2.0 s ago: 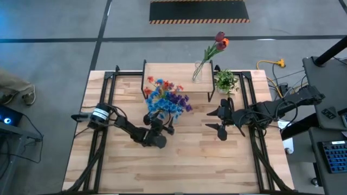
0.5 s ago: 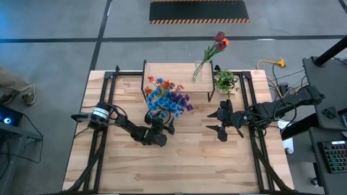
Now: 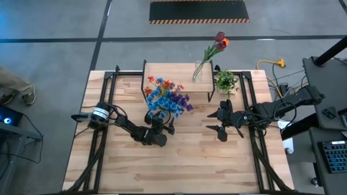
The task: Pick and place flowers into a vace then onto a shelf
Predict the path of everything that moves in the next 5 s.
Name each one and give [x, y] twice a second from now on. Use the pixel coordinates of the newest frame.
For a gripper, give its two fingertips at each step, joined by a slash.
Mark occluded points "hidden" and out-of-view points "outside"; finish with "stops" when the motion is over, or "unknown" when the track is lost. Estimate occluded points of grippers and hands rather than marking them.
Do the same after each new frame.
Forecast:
glass vase with blue, purple and orange flowers: [166, 100] [167, 99] [168, 98] [167, 97] [166, 97] [167, 97] [169, 98] [168, 96] [163, 90] [159, 75] [157, 60]
robot's left gripper: [162, 111]/[173, 117] [163, 110]/[174, 116] [162, 107]/[174, 112] [162, 107]/[174, 112] [164, 108]/[173, 113] [164, 109]/[173, 113] [168, 109]/[177, 114] [169, 107]/[178, 112] [164, 99]/[174, 104] [161, 87]/[172, 90] [158, 74]/[169, 76]

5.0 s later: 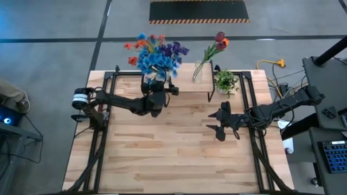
glass vase with blue, purple and orange flowers: [157, 60] [159, 53] [159, 52] [160, 52] [162, 52] [165, 51] [164, 52] [164, 53] [165, 53] stops
robot's left gripper: [158, 74]/[169, 76] [160, 68]/[170, 69] [162, 68]/[173, 70] [162, 69]/[173, 71] [163, 71]/[173, 72] [163, 70]/[174, 73] [163, 71]/[173, 72] [163, 72]/[174, 74] stops

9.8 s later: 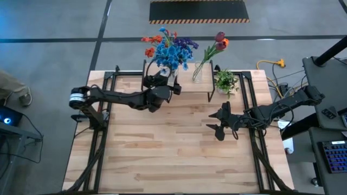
robot's left gripper: [161, 71]/[176, 75] [158, 68]/[173, 73] [156, 71]/[171, 76] [154, 74]/[169, 79] [151, 81]/[167, 87] [148, 92]/[165, 101] [140, 95]/[158, 108] [142, 99]/[153, 119] [129, 98]/[132, 118] [121, 99]/[121, 118] [119, 108]/[113, 127]
robot's right gripper: [206, 125]/[209, 117] [206, 125]/[209, 117] [206, 125]/[209, 117] [206, 125]/[209, 117] [206, 125]/[209, 117] [206, 125]/[208, 117] [205, 125]/[207, 117] [203, 124]/[205, 115] [202, 117]/[204, 107] [206, 109]/[207, 98] [204, 107]/[205, 96]

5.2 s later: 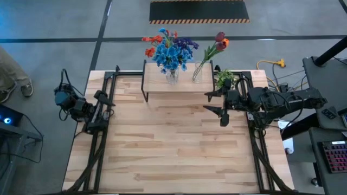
robot's left gripper: [119, 110]/[113, 129] [125, 117]/[118, 135] [135, 119]/[128, 136] [133, 110]/[128, 127] [135, 110]/[131, 126] stops
robot's right gripper: [203, 105]/[204, 95] [202, 102]/[203, 92] [202, 99]/[203, 89] [204, 102]/[204, 92] [210, 102]/[210, 92] [211, 105]/[211, 96] [213, 103]/[213, 95] [213, 112]/[212, 103] [222, 114]/[221, 104] [225, 118]/[223, 108] [224, 122]/[222, 112]

